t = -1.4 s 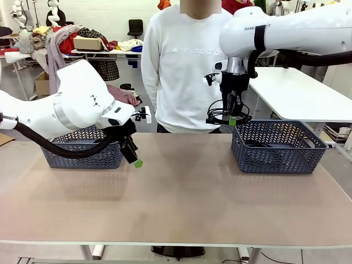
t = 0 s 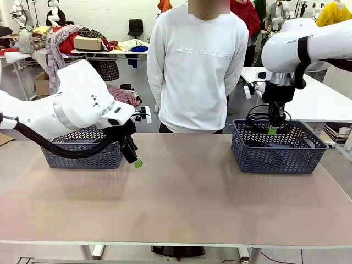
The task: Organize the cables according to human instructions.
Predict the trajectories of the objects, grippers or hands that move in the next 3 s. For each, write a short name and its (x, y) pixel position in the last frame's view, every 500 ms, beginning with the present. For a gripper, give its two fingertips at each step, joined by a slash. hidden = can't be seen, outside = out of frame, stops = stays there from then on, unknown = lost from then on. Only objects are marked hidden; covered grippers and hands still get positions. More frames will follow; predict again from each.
coiled black cable: (268, 121) (272, 122) (271, 128) (268, 142) (267, 151) stops
robot's right gripper: (271, 133)/(272, 134) (276, 134)/(277, 135) (274, 135)/(275, 138) (273, 132)/(277, 139) stops

